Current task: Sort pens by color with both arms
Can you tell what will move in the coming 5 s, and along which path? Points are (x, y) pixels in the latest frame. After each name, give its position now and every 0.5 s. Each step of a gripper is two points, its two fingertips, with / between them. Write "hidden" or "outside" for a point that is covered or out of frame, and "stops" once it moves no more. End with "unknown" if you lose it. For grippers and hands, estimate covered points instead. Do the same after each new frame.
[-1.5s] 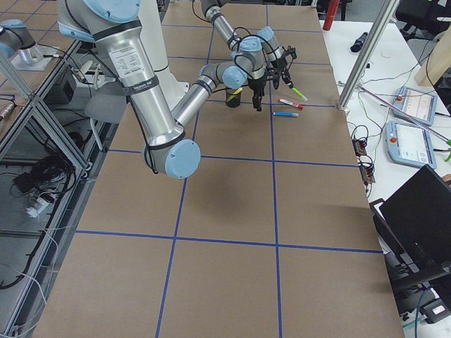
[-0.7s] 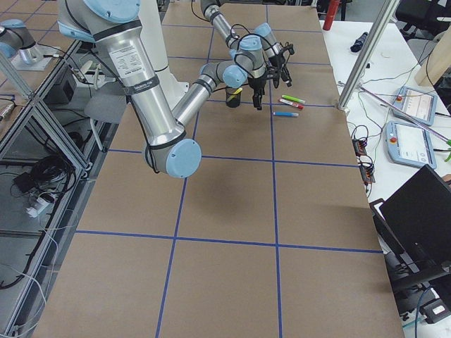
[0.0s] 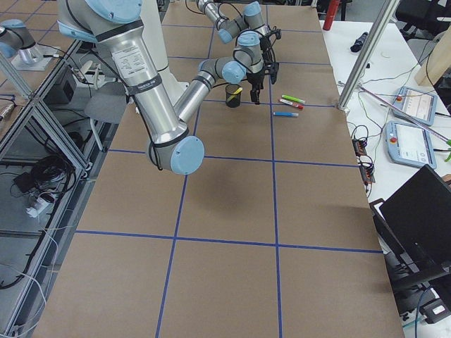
robot's left gripper: (273, 68)/(272, 73) (257, 54)/(256, 60) (253, 51)/(252, 57) (249, 50)/(248, 56) stops
robot's right gripper: (262, 90)/(258, 104) (259, 86)/(255, 100) (258, 79)/(253, 92) (254, 78)/(250, 90) (247, 80)/(244, 89) (244, 85)/(242, 92) (243, 88)/(242, 93) stops

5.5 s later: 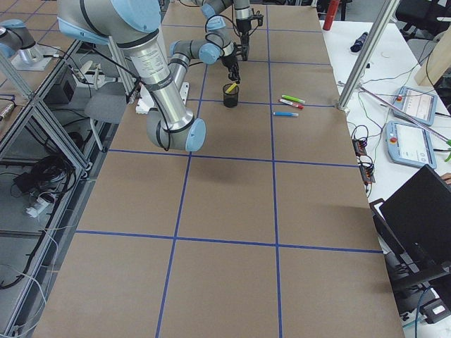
yellow highlighter pen: (232, 87) (242, 83) (252, 80) (266, 80) (282, 85) (295, 87) (296, 83) (297, 80) (296, 78) (293, 80) (291, 82)
robot's left gripper: (248, 51)/(246, 57) (248, 51)/(247, 57) (248, 50)/(246, 56) (248, 49)/(246, 55) (246, 48)/(245, 54) (246, 48)/(245, 54) (246, 47)/(244, 53) (248, 41)/(245, 47) (252, 30)/(248, 36) stops
robot's right gripper: (239, 82)/(239, 85) (245, 72)/(244, 75) (257, 69)/(257, 72) (272, 72)/(271, 75) (289, 81)/(288, 83) (301, 81)/(300, 83) (305, 74)/(303, 76) (304, 73)/(303, 75) (302, 70)/(301, 72) (294, 72)/(293, 74) (293, 74)/(293, 76)

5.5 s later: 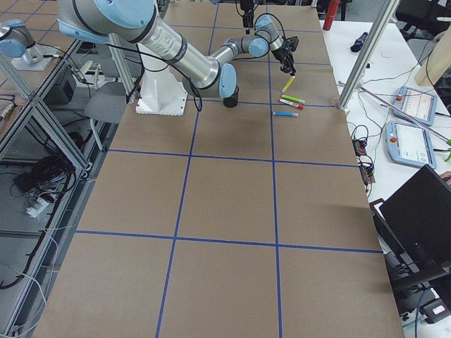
yellow highlighter pen: (288, 84) (293, 90) (297, 95) (297, 95) hidden hidden hidden hidden (297, 95) stops
robot's left gripper: (252, 29)/(249, 35) (252, 29)/(249, 35) (252, 29)/(249, 35) (255, 26)/(252, 32) (263, 8)/(259, 16) outside outside outside outside stops
robot's right gripper: (295, 74)/(294, 76) (296, 71)/(294, 76) (298, 65)/(294, 75) (297, 76)/(297, 87) (296, 99)/(299, 110) (293, 130)/(301, 144) (280, 173)/(290, 192) (266, 203)/(272, 226) (263, 205)/(268, 230) stops

